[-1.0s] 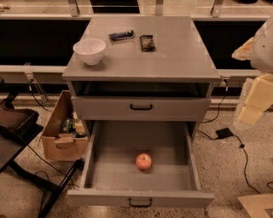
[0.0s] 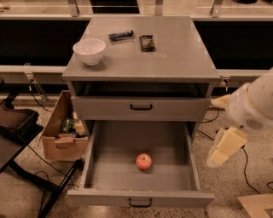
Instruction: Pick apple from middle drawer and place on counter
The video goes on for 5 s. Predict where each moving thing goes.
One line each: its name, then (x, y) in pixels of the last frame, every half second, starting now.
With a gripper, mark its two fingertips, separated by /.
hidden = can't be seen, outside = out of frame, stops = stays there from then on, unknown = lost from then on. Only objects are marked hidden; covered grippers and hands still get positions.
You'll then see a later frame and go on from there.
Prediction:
robot gripper: (212, 163)/(212, 102) (194, 182)/(201, 127) (176, 181)/(190, 133) (173, 178)/(189, 131) (166, 181)/(183, 137) (154, 179)/(172, 142) (147, 179)/(163, 147) (142, 179)/(156, 147) (139, 177)/(150, 145) (137, 171)/(143, 151) (137, 170)/(142, 152)

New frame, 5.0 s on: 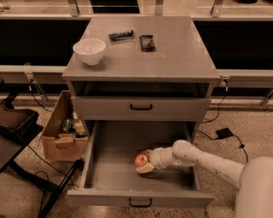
red apple: (142, 161) (144, 159) (146, 158) (161, 130) (176, 103) (186, 79) (185, 59) (184, 48) (180, 52) stops
robot gripper: (137, 170)/(142, 152) (139, 169)/(144, 151) (140, 168)/(145, 149) (153, 141)/(159, 123) (166, 114)/(172, 96) (174, 88)/(180, 73) (173, 67)/(178, 54) (172, 53)/(176, 43) (169, 57)/(174, 47) (169, 59)/(174, 47) (167, 61)/(175, 47)

